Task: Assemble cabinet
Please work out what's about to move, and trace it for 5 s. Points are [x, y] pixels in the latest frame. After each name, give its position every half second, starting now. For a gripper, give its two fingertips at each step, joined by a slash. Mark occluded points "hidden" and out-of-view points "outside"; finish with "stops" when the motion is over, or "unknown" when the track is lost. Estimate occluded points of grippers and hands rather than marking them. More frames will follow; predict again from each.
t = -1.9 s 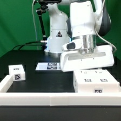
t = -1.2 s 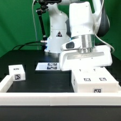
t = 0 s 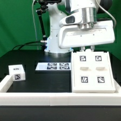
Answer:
white two-door cabinet body: [93, 73] [93, 72] [94, 71] [94, 71] [95, 72] [95, 74] [96, 75] stops
gripper: [88, 59]/[88, 59] [89, 54]/[89, 54] [91, 53]/[91, 53] [93, 48]/[93, 48] [88, 52]/[88, 52] [94, 50]/[94, 50] [96, 51]/[98, 50] [72, 57]/[85, 55] [40, 58]/[61, 56] [31, 60]/[51, 57] [9, 63]/[30, 60]

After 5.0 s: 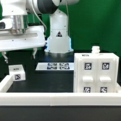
white cabinet top block: [17, 73] [17, 73] [17, 73] [18, 72] [28, 63] [45, 47] [65, 39] [79, 35] [87, 37] [93, 41] [97, 43]
gripper: [9, 63]/[30, 60] [6, 68]/[26, 65] [5, 73]/[25, 70] [6, 75]/[25, 72] [11, 71]/[24, 69] [35, 47]/[50, 45] [47, 43]/[63, 41] [66, 36]/[83, 34] [76, 39]/[93, 37] [83, 42]/[100, 40] [85, 45]/[101, 43]

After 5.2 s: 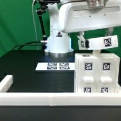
white cabinet top block: [98, 43] [99, 46] [99, 48] [99, 48] [98, 48] [97, 48] [97, 48] [98, 48] [99, 48] stops
gripper: [87, 46]/[103, 44] [89, 52]/[105, 49] [88, 53]/[105, 50] [88, 53]/[105, 50] [87, 52]/[106, 50] [89, 53]/[108, 51] [91, 52]/[107, 51] [94, 52]/[105, 51] [97, 51]/[102, 52] [98, 48]/[104, 48] [100, 39]/[106, 35]

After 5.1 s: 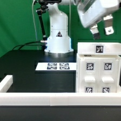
gripper: [99, 39]/[107, 35] [91, 36]/[118, 30] [88, 36]/[118, 30] [94, 36]/[113, 33] [98, 37]/[105, 36] [102, 46]/[99, 43] [101, 50]/[99, 48] [97, 50]/[102, 48] [93, 49]/[108, 48] [91, 49]/[109, 48] [89, 49]/[108, 48]

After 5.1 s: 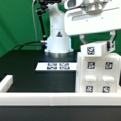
gripper: [90, 49]/[108, 48] [94, 49]/[105, 49] [95, 50]/[101, 50] [95, 44]/[105, 43] [94, 42]/[108, 39] [90, 40]/[116, 36] [87, 40]/[115, 36] [89, 41]/[110, 38] [96, 40]/[104, 40] [103, 43]/[97, 44] [101, 49]/[96, 49]

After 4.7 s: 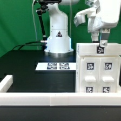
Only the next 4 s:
white two-door cabinet body: [98, 75] [98, 75] [97, 75] [99, 75] [98, 75] [98, 75] [98, 75] [98, 74] [95, 74]
white cabinet top block: [99, 49] [99, 50] [97, 50] [101, 50] [100, 50] [99, 50] [97, 50] [99, 49] [96, 49]
gripper: [103, 46]/[96, 47] [100, 49]/[96, 49] [94, 49]/[99, 49] [91, 49]/[105, 49] [88, 49]/[107, 48] [90, 50]/[109, 49] [91, 50]/[107, 48] [95, 49]/[103, 48] [98, 49]/[96, 50]

